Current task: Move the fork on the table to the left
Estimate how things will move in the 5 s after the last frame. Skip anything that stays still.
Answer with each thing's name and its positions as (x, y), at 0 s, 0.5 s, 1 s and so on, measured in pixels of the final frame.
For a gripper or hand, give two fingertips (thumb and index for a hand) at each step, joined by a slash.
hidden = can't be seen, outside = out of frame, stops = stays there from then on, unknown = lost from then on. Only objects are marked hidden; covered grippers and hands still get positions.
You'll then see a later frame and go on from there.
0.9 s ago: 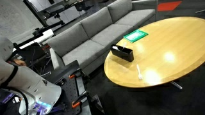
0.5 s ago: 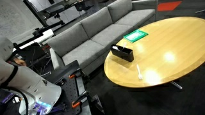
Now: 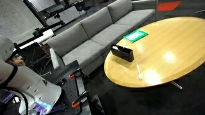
white plastic fork: (139, 72) (139, 72) (139, 72) (139, 72) (139, 72) (139, 72) (139, 72) (139, 72) (140, 72) (140, 72) (135, 70)
gripper: (61, 4)/(68, 4) (97, 19)/(103, 13) (112, 40)/(120, 32) (109, 40)/(118, 34) (120, 48)/(130, 42) (130, 61)/(142, 57) (133, 68)/(144, 64) (135, 72)/(146, 70) (139, 72)/(144, 71) (141, 72)/(142, 71) (133, 73)/(135, 73)

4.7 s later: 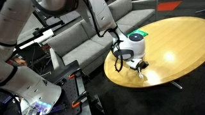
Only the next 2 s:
white plastic fork: (140, 72) (132, 70) (125, 68) (118, 66) (119, 70)
human hand: (25, 62)/(26, 65) (26, 62)/(28, 65) (27, 61)/(29, 64) stops
gripper: (139, 72)/(140, 71) (128, 73)/(130, 73) (117, 67)/(119, 67) (117, 66)/(119, 66) (116, 66)/(122, 62)

